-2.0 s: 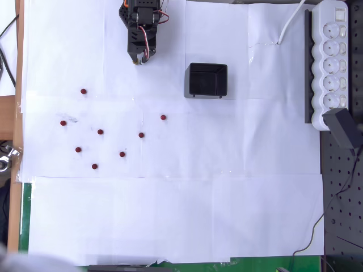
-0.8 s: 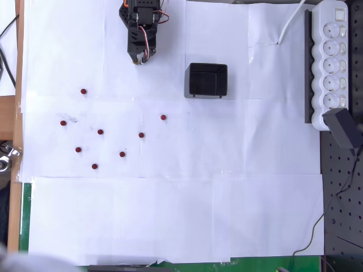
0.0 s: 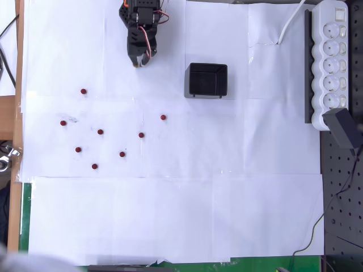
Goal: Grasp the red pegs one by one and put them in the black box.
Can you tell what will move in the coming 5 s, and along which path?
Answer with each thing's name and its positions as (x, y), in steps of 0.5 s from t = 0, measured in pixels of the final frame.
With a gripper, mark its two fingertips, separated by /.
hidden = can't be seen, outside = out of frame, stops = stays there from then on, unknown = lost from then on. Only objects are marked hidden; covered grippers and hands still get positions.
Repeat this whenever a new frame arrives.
red peg: (83, 91) (83, 91) (83, 91) (83, 91) (83, 91) (83, 91) (83, 91) (83, 92) (110, 89) (155, 84) (200, 79)
black robot gripper: (136, 66)/(141, 66) (109, 79)/(115, 80) (97, 78)/(111, 85) (92, 79)/(108, 90) (85, 83)/(99, 95) (79, 88)/(93, 100) (78, 90)/(90, 100) (79, 90)/(87, 96) (107, 87)/(113, 91) (151, 83)/(158, 85) (196, 79)/(203, 78)

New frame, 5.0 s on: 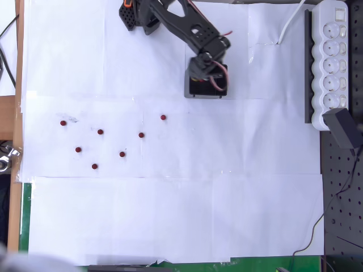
red peg: (200, 79) hidden (196, 77) (194, 89) stops
black robot gripper: (196, 79)/(203, 78) (204, 82)/(213, 76) (204, 87)/(218, 81) (154, 93)/(168, 90) (147, 98)/(161, 96) (150, 103)/(163, 101) (153, 109)/(166, 107) (155, 114)/(170, 112) (156, 117)/(172, 114) (158, 118)/(172, 116) (159, 119)/(170, 117)

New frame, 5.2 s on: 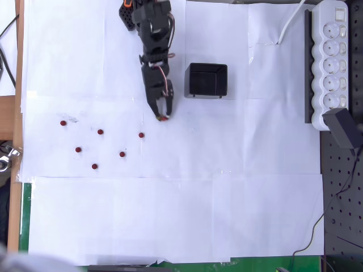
red peg: (164, 118) (205, 116) (199, 75) hidden hidden (196, 86) stops
black robot gripper: (160, 120)/(168, 117) (201, 117)/(209, 114) (196, 77)/(204, 74) (192, 80)/(201, 77) (166, 88)/(180, 86) (145, 97)/(163, 97) (135, 108)/(152, 109) (133, 124)/(150, 125) (134, 134)/(151, 134) (135, 136)/(147, 136) (137, 140)/(146, 140)

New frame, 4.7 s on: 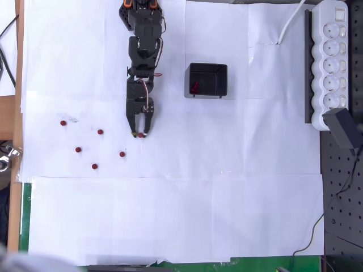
red peg: (141, 135) (142, 143) hidden hidden (205, 89) (200, 90) stops
black robot gripper: (135, 136)/(145, 136) (138, 143)/(146, 143) (167, 113)/(175, 111) (196, 83)/(204, 80) (201, 87)/(213, 82) (183, 95)/(199, 92) (137, 110)/(152, 110) (108, 116)/(123, 120) (95, 125)/(109, 130) (94, 127)/(108, 132) (93, 129)/(107, 135)

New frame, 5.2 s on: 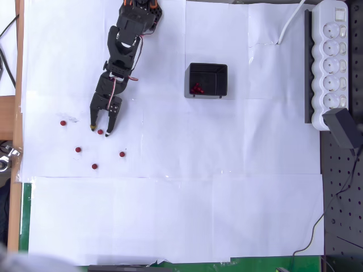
red peg: (100, 132) (106, 135) (111, 137) hidden hidden hidden hidden (203, 87) stops
black robot gripper: (93, 130)/(107, 135) (101, 133)/(111, 137) (122, 125)/(130, 127) (186, 85)/(194, 82) (200, 84)/(210, 81) (200, 86)/(217, 82) (140, 97)/(161, 98) (78, 102)/(99, 112) (61, 110)/(80, 122) (57, 117)/(76, 130) (57, 119)/(76, 132)

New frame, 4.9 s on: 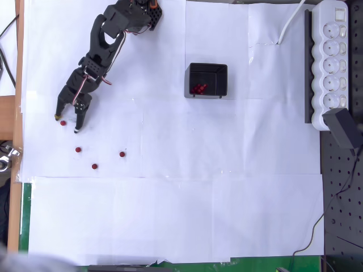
red peg: (63, 123) (64, 124) (69, 127) (93, 121) hidden hidden (197, 88) stops
black robot gripper: (57, 119)/(75, 132) (61, 121)/(76, 133) (66, 125)/(73, 129) (89, 120)/(97, 123) (174, 94)/(182, 92) (201, 87)/(209, 83) (203, 88)/(214, 82) (141, 97)/(157, 96) (117, 131)/(132, 132) (112, 146)/(129, 148) (112, 153)/(129, 155)

